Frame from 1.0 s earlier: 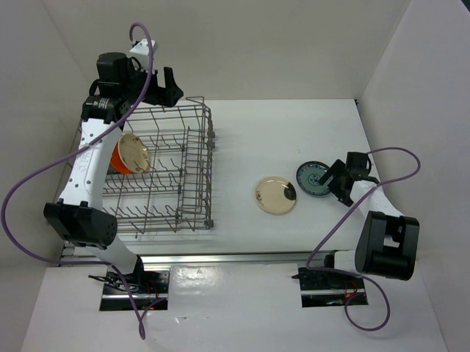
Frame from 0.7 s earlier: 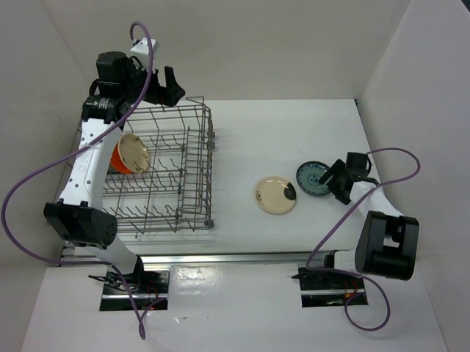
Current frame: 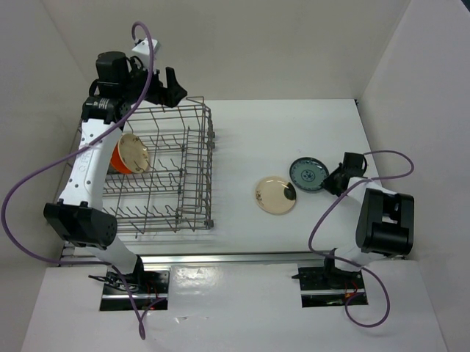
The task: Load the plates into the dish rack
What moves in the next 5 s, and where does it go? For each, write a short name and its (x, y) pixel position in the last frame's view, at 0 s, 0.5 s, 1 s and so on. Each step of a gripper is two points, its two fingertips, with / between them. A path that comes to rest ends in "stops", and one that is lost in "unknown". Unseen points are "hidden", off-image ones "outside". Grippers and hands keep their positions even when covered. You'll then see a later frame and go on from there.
blue patterned plate: (309, 175) (312, 142) (282, 124) (260, 112) (202, 82) (152, 87) (132, 140) (130, 146) (141, 152) (145, 153) (145, 153)
robot's left gripper: (164, 84)/(187, 92) (219, 95)/(230, 103) (252, 115)/(257, 116) (258, 118)/(258, 118) (209, 94)/(209, 94) (126, 95)/(127, 95) (122, 146)/(122, 146) (123, 149)/(123, 149) (134, 156)/(134, 156) (132, 151)/(146, 150) (143, 104)/(170, 106)
robot's right gripper: (323, 185)/(324, 187) (327, 159)/(327, 159) (305, 123)/(305, 123) (289, 116)/(289, 116) (278, 124)/(298, 126) (280, 143)/(300, 146) (279, 151)/(298, 155) (280, 156)/(298, 161) (282, 168)/(301, 174) (283, 168)/(301, 174) (286, 176)/(302, 182)

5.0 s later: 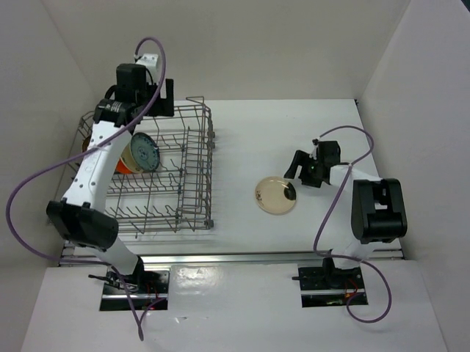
cream plate with dark patch: (275, 195) (275, 195) (269, 188) (270, 134) (259, 134) (211, 117) (136, 105) (137, 140) (148, 146) (155, 151) (156, 153)
robot's left gripper: (143, 104)/(171, 106) (159, 96)/(186, 101) (186, 99)/(209, 108) (236, 127)/(249, 133) (250, 128)/(250, 128) (193, 96)/(193, 96) (118, 113)/(118, 113) (126, 139)/(126, 139) (135, 142)/(135, 142) (144, 148)/(144, 148) (137, 150)/(151, 150)
robot's right gripper: (286, 176)/(302, 182) (287, 190)/(297, 195) (287, 188)/(287, 188) (292, 132)/(292, 132) (282, 135)/(282, 135) (282, 132)/(304, 134) (281, 144)/(303, 148) (282, 144)/(303, 148) (281, 145)/(302, 150) (280, 147)/(302, 152) (279, 149)/(300, 153)

